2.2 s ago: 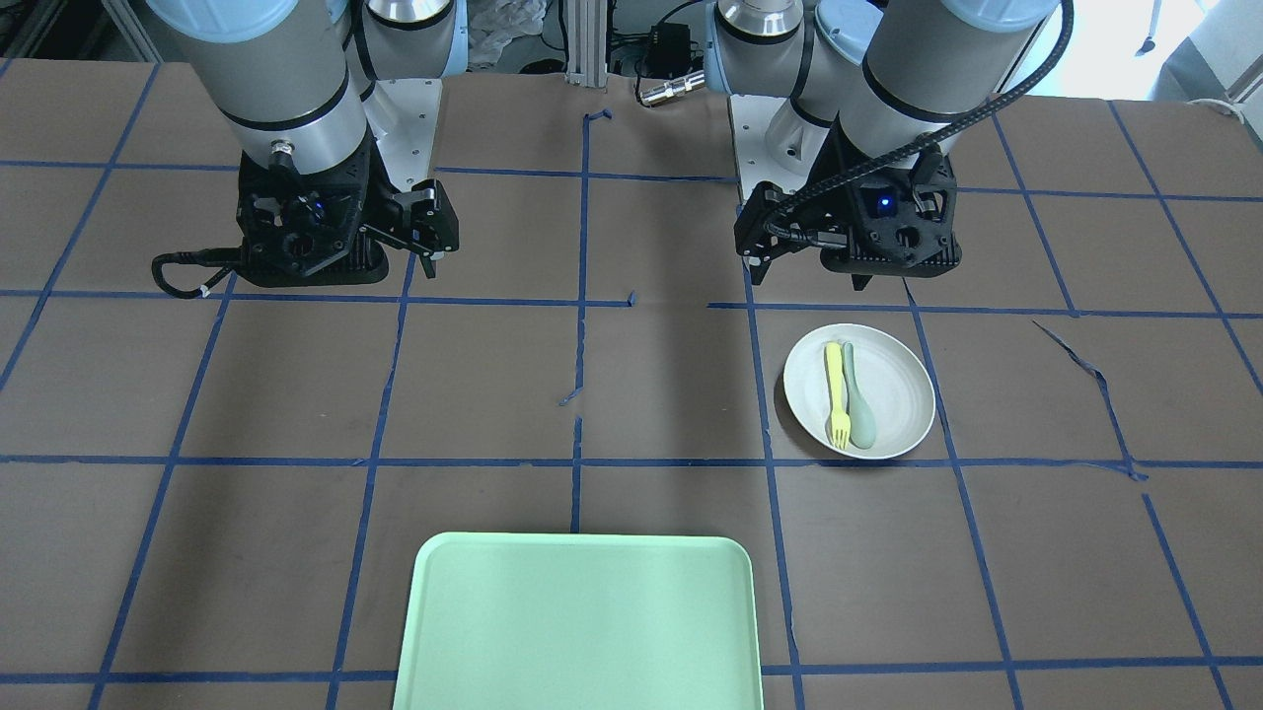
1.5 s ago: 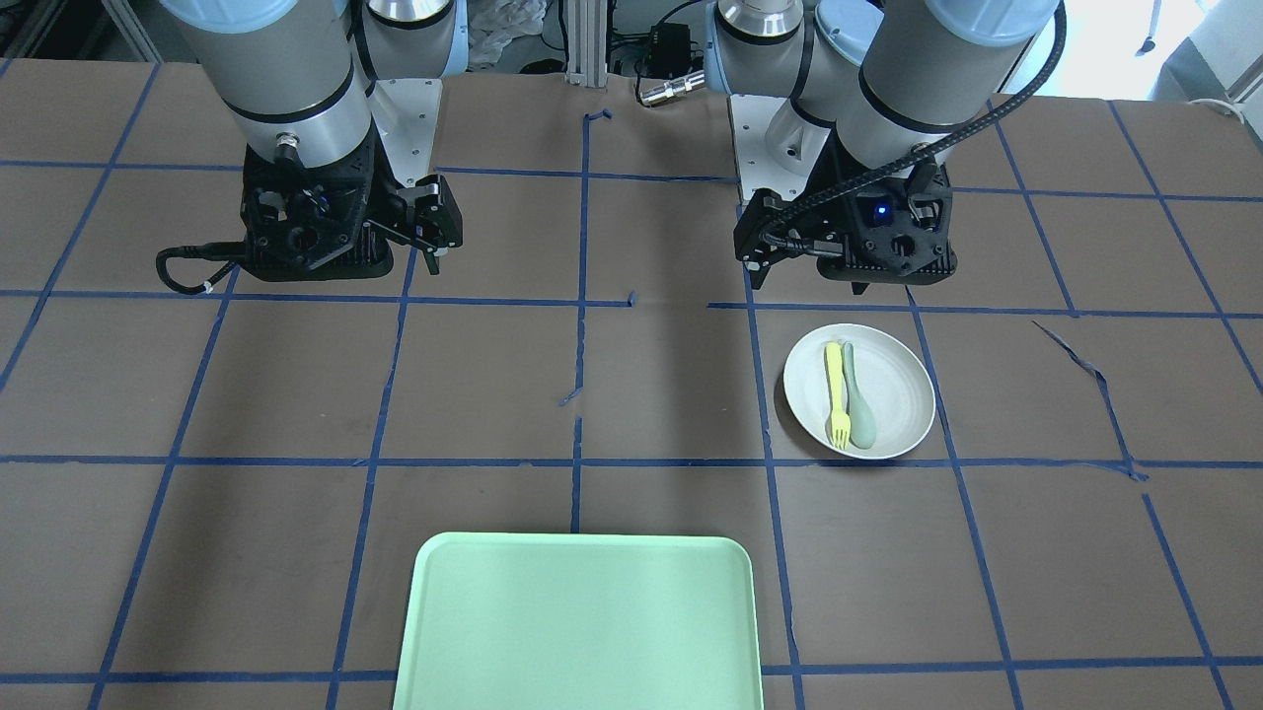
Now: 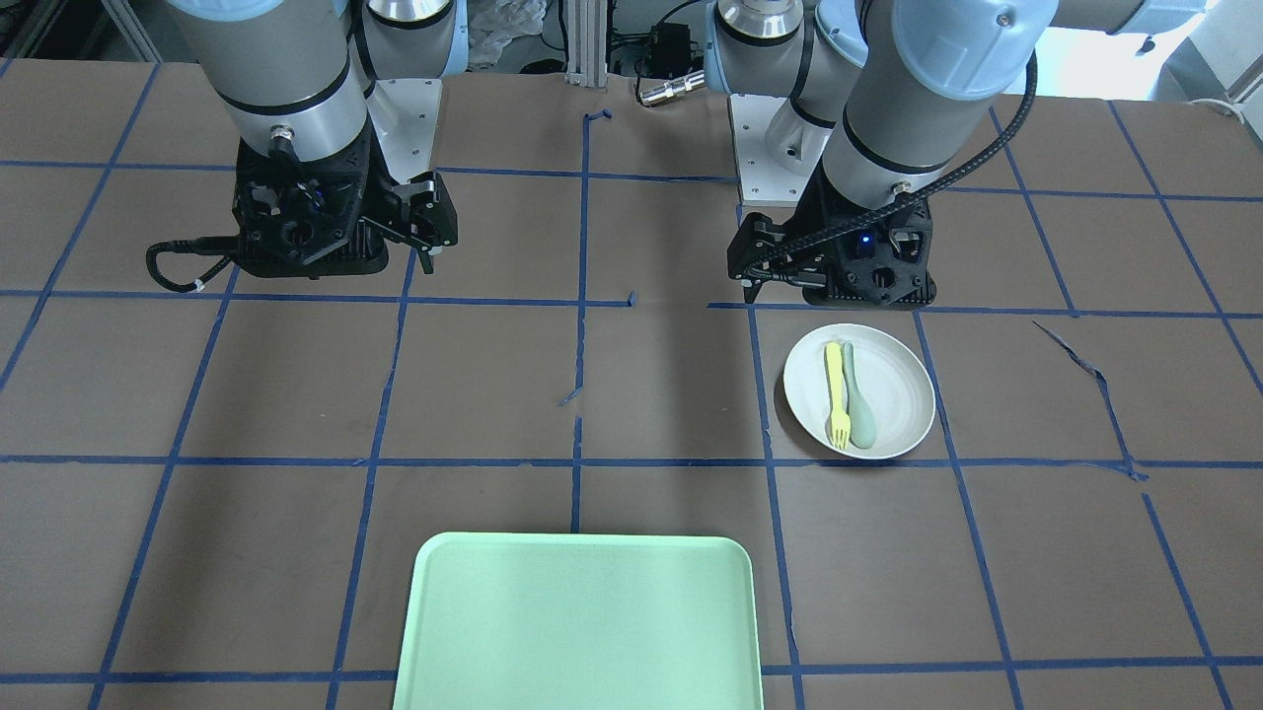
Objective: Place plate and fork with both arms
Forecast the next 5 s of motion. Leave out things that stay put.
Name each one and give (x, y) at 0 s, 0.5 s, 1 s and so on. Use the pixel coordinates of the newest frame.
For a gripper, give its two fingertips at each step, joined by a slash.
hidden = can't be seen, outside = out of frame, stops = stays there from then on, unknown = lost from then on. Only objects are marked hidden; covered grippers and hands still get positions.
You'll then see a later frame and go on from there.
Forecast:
white round plate: (858, 391) (858, 391) (858, 391) (858, 391) (858, 391) (858, 391) (858, 391) (859, 391) (865, 395) (871, 400) (863, 419)
yellow plastic fork: (837, 394) (837, 394) (837, 394) (837, 394) (837, 394) (837, 394) (837, 394) (837, 395) (842, 398) (847, 402) (839, 422)
pale green spoon: (856, 396) (856, 396) (856, 396) (856, 396) (856, 396) (856, 396) (856, 396) (857, 397) (863, 400) (869, 404) (861, 423)
robot's left gripper: (841, 302)/(752, 299) (845, 305)/(755, 303) (880, 306)/(792, 309) (952, 311)/(869, 323) (1013, 338)/(942, 353) (987, 345)/(926, 358) (949, 340)/(895, 352) (939, 359)/(889, 367) (927, 365)/(899, 369) (932, 374)/(926, 375) (956, 380)/(953, 381)
robot's right gripper: (428, 268)/(325, 273) (431, 266)/(329, 271) (435, 268)/(334, 273) (437, 272)/(337, 277) (439, 274)/(340, 279) stops

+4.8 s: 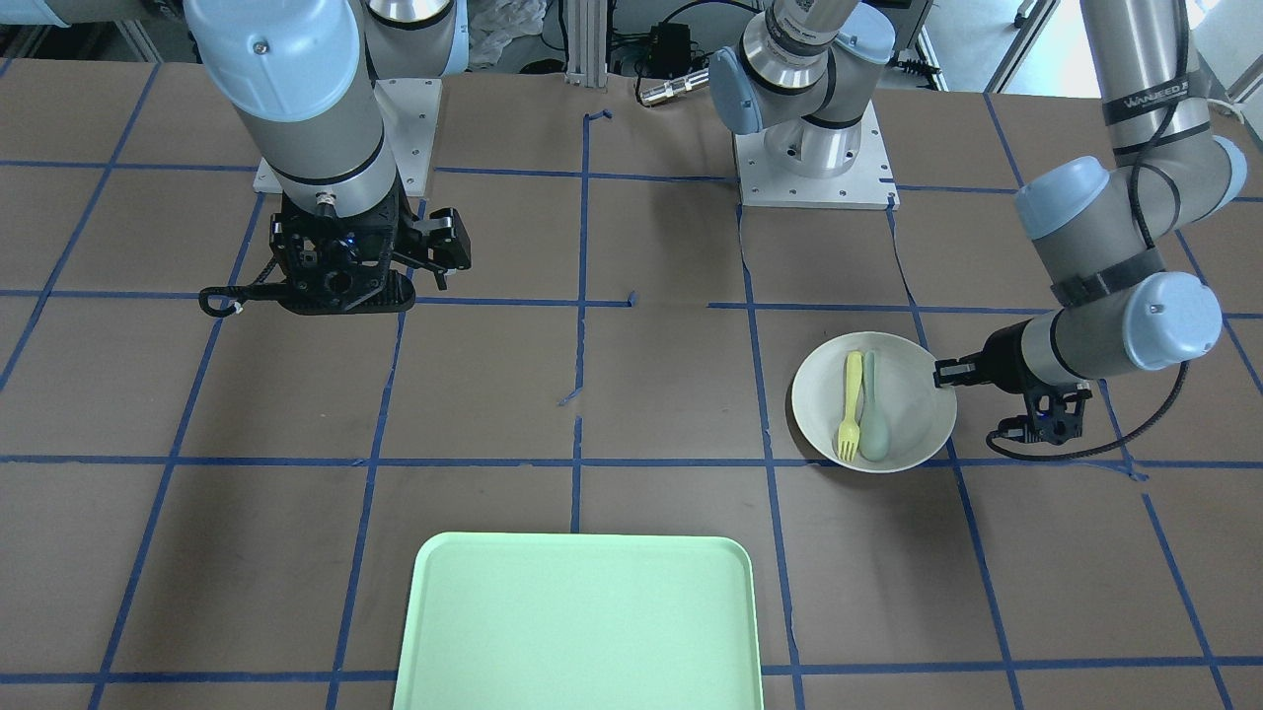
white round plate: (874, 402) (844, 448) (813, 494) (741, 546) (659, 601) (580, 652) (579, 645) (579, 637) stops
yellow plastic fork: (851, 404) (818, 452) (786, 499) (714, 555) (632, 612) (555, 666) (558, 658) (560, 649) stops
pale green spoon: (872, 406) (843, 452) (813, 498) (741, 553) (659, 610) (580, 664) (582, 656) (585, 649) stops
robot's left gripper: (949, 380)/(945, 380) (949, 389)/(946, 389) (893, 440)/(891, 441) (797, 528)/(794, 529) (693, 594)/(690, 595) (661, 619)/(658, 621) (661, 610)/(658, 611) (668, 606)/(665, 606) (706, 612)/(661, 618) (876, 557)/(805, 570) (975, 503)/(900, 514)
robot's right gripper: (441, 283)/(347, 287) (439, 281)/(344, 285) (433, 276)/(338, 279) (432, 269)/(336, 272) (436, 267)/(341, 271) (443, 266)/(348, 270) (448, 265)/(354, 270) (445, 268)/(351, 273) (436, 288)/(338, 294) (463, 381)/(369, 392) (486, 474)/(396, 487)

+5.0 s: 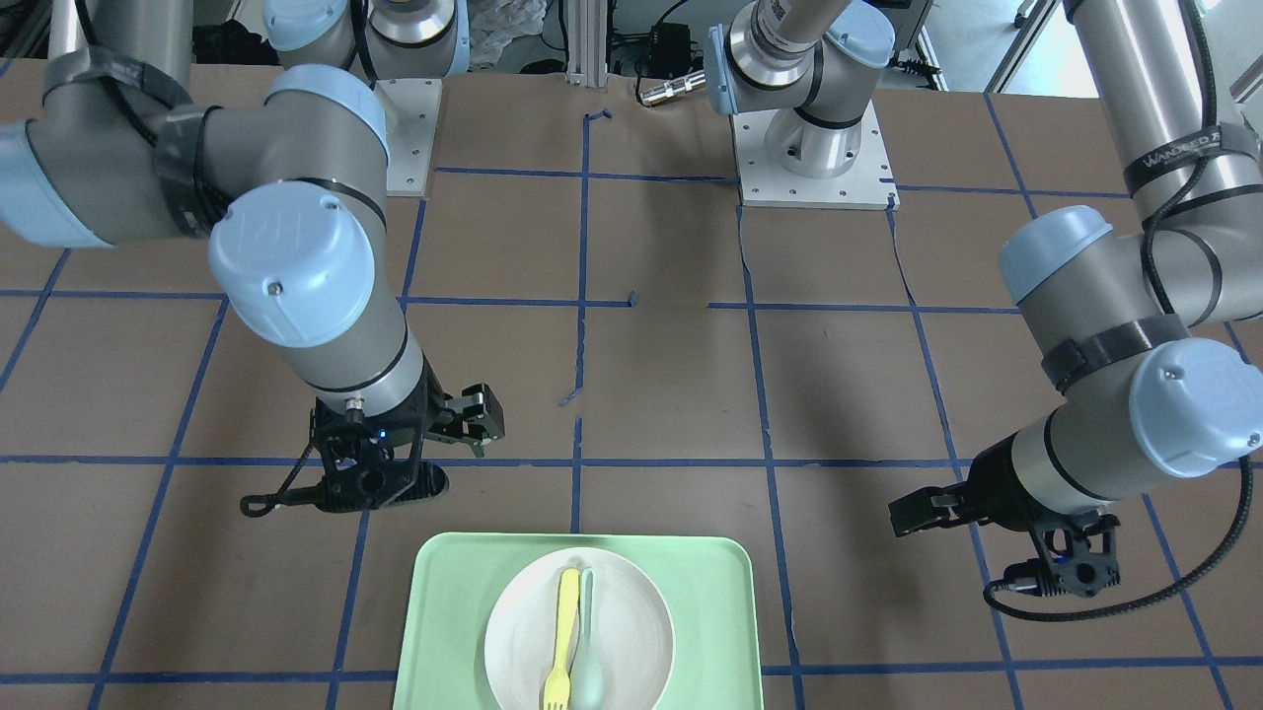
robot's left gripper: (975, 508)/(900, 519) (965, 478)/(891, 488) (965, 476)/(891, 486) (965, 471)/(890, 481) (962, 466)/(887, 476) (951, 454)/(877, 463) (939, 444)/(865, 452) stops
robot's right gripper: (484, 465)/(394, 478) (506, 555)/(428, 565) (537, 611)/(491, 611) (568, 642)/(513, 639) (582, 650)/(527, 645) (579, 645)/(530, 639) (584, 630)/(535, 624) (581, 629)/(532, 623) stops

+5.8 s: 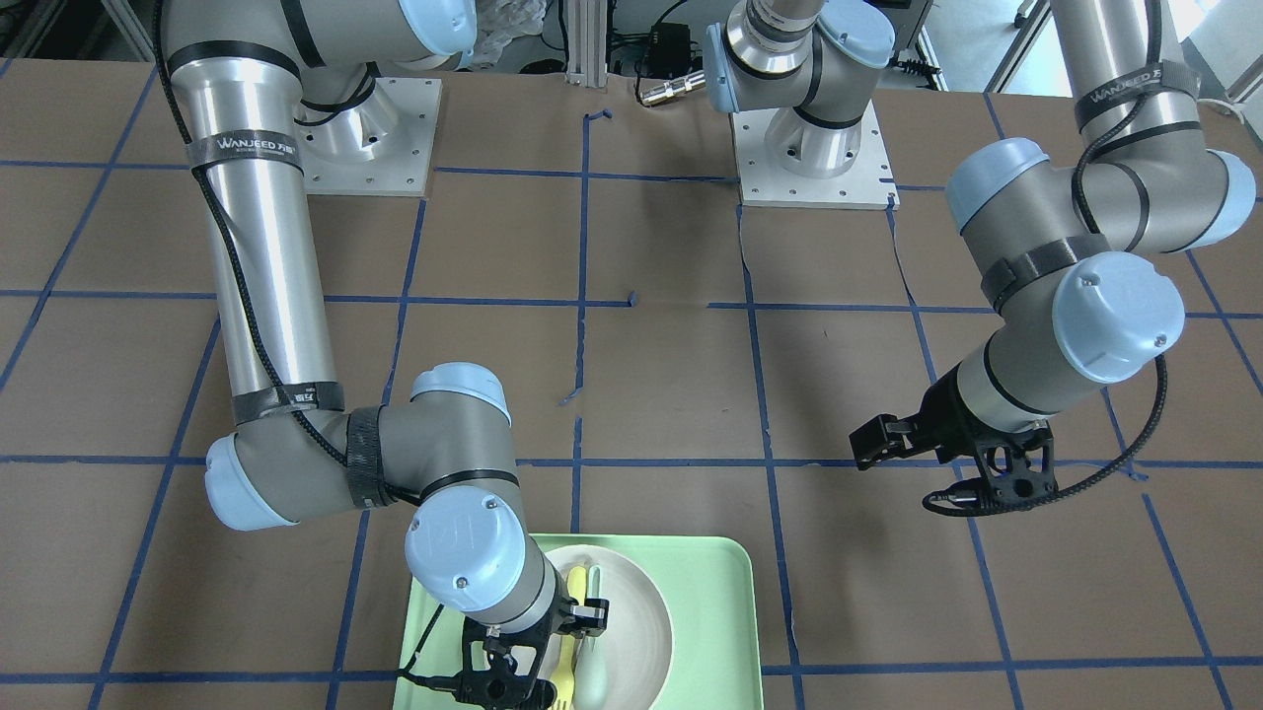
yellow plastic fork: (568, 641) (568, 641) (568, 641) (560, 641) (552, 641) (543, 642) (537, 643) hidden hidden hidden hidden
robot's left gripper: (936, 454)/(862, 461) (935, 452)/(862, 460) (938, 451)/(864, 458) (939, 451)/(866, 458) (938, 450)/(865, 457) (938, 451)/(864, 458) (935, 453)/(862, 461) (925, 455)/(854, 463) (910, 447)/(842, 455) stops
robot's right gripper: (583, 627)/(541, 623) (584, 627)/(541, 623) (585, 627)/(541, 623) (584, 627)/(543, 623) (567, 624)/(559, 624) (564, 619)/(556, 619) (530, 623)/(522, 621) (430, 606)/(422, 605) (426, 610)/(418, 609) (439, 622)/(431, 622) (457, 620)/(449, 619)

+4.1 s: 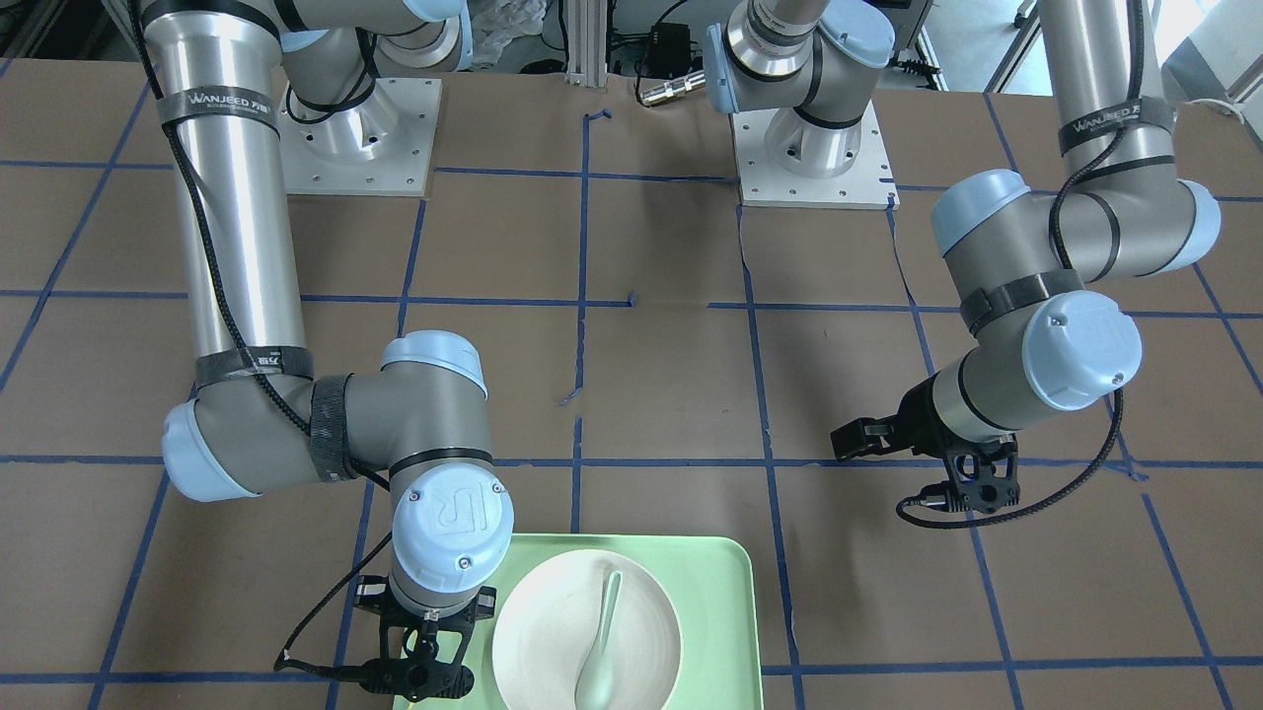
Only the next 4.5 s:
robot's left gripper: (909, 445)/(841, 453) (913, 439)/(844, 447) (914, 438)/(845, 446) (917, 434)/(847, 442) (958, 396)/(881, 406) (1016, 336)/(925, 350) (958, 328)/(867, 342) (933, 318)/(840, 323) (923, 303)/(828, 297) (925, 292)/(830, 286)
robot's right gripper: (428, 614)/(420, 614) (447, 622)/(439, 621) (463, 619)/(442, 617) (488, 595)/(402, 588) (491, 466)/(395, 464) (413, 324)/(308, 332) (359, 260)/(249, 268) (387, 262)/(283, 269) (381, 267)/(276, 273) (372, 270)/(266, 275)

